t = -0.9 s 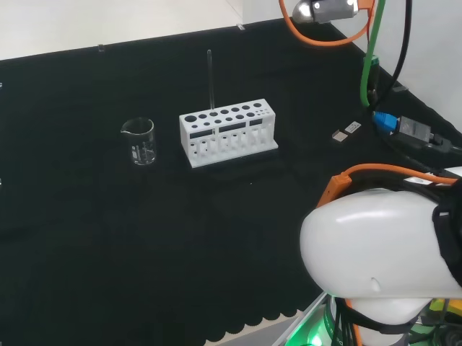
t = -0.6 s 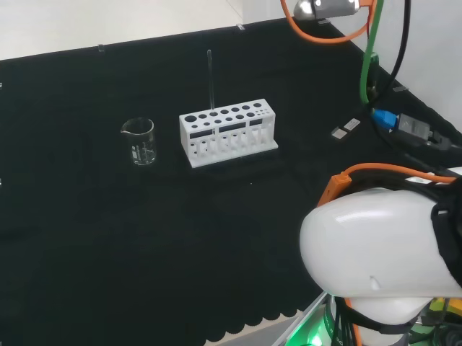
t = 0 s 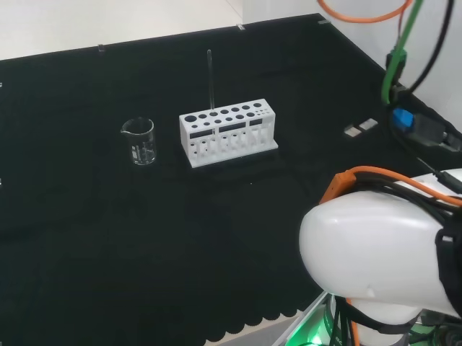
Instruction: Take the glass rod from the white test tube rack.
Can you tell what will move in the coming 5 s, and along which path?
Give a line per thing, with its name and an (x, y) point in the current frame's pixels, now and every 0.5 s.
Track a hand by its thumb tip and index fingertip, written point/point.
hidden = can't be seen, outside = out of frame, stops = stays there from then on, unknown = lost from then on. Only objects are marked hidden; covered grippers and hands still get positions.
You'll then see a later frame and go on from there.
robot hand: outside outside outside outside outside outside outside outside (191, 35)/(196, 12) (191, 33)/(195, 11) (193, 41)/(197, 22)

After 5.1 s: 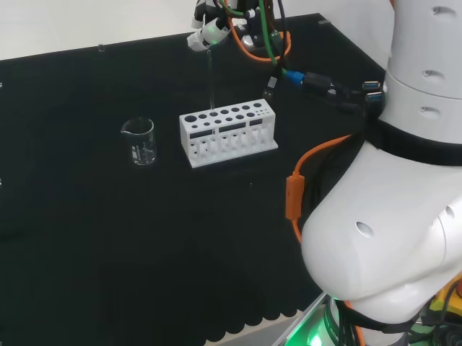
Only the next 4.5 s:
clear glass rod: (212, 97) (212, 97) (212, 97) (212, 97) (212, 97) (213, 95) (213, 89) (211, 79) (206, 57) (200, 46)
robot hand: (194, 43)/(197, 24) (196, 49)/(199, 32) (201, 59)/(204, 45) (200, 65)/(205, 53) (205, 70)/(207, 60) (212, 70)/(210, 62) (213, 64)/(209, 57) (211, 55)/(205, 47) (206, 35)/(201, 26) (199, 21)/(193, 12)

